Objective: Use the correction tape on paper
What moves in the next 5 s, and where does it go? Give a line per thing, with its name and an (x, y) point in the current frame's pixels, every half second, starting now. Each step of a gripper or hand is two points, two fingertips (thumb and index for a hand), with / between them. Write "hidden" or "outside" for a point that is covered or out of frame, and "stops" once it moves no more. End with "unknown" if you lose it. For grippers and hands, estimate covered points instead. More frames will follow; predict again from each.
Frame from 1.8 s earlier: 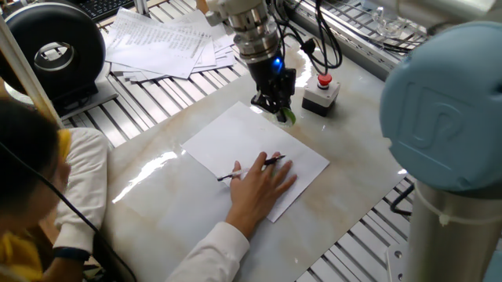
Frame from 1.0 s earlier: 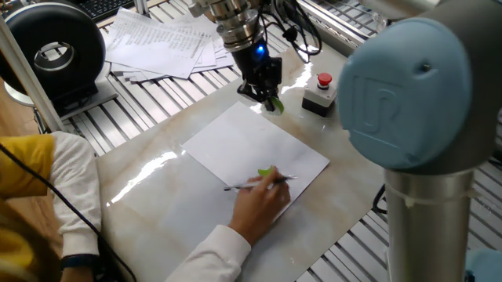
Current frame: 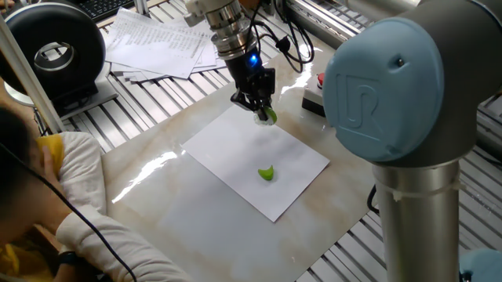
green and clear correction tape dispenser: (265, 116) (267, 118) (268, 121) (270, 122) (272, 122) (274, 124) (274, 124) (275, 125) (276, 125) stops
gripper: (265, 116)/(266, 116) (267, 120)/(267, 120) (268, 121)/(268, 121) (269, 122)/(269, 121) (271, 122)/(272, 122) (273, 123)/(274, 123) (274, 124)/(274, 124) (276, 125)/(276, 125) stops

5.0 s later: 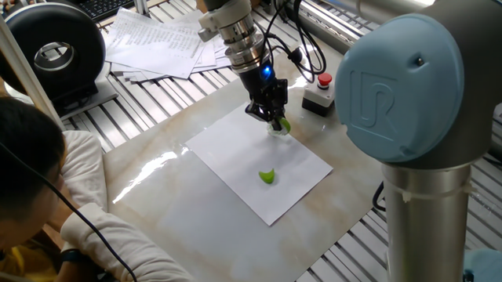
green and clear correction tape dispenser: (279, 127) (281, 127) (282, 128) (283, 128) (285, 128) (284, 127) (279, 122) (273, 116) (275, 119) (280, 124) (283, 127)
gripper: (279, 126)/(279, 126) (280, 127)/(281, 127) (281, 127)/(282, 127) (283, 128)/(283, 128) (284, 128)/(284, 127) (285, 128)/(285, 128) (283, 124)/(283, 124) (275, 116)/(275, 116) (273, 119)/(273, 118) (280, 125)/(280, 124) (283, 128)/(283, 128)

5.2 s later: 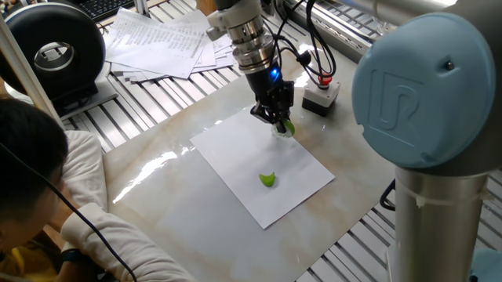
green and clear correction tape dispenser: (283, 128) (283, 129) (284, 130) (284, 131) (285, 131) (287, 132) (289, 132) (287, 128) (280, 122) (274, 119) (270, 115)
gripper: (283, 129)/(283, 129) (283, 130)/(283, 129) (283, 130)/(283, 130) (284, 130)/(284, 130) (285, 131)/(285, 131) (287, 132)/(288, 132) (290, 132)/(290, 132) (289, 129)/(289, 129) (281, 123)/(281, 123) (273, 118)/(273, 118) (270, 115)/(270, 115)

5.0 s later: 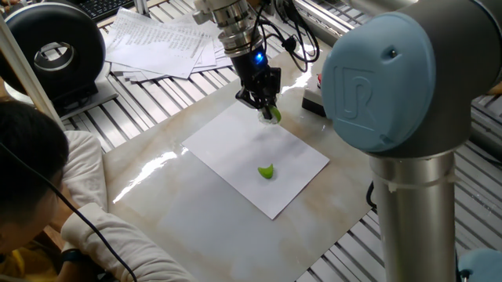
green and clear correction tape dispenser: (270, 115) (269, 118) (271, 122) (273, 123) stops
gripper: (270, 115)/(270, 115) (269, 119)/(269, 119) (271, 122)/(271, 122) (273, 123)/(273, 123) stops

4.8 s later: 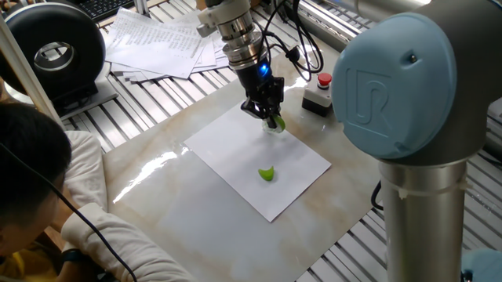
human hand on the right: outside outside outside (67, 155)/(80, 132) (136, 161)/(167, 137) (150, 162)/(184, 138) stops

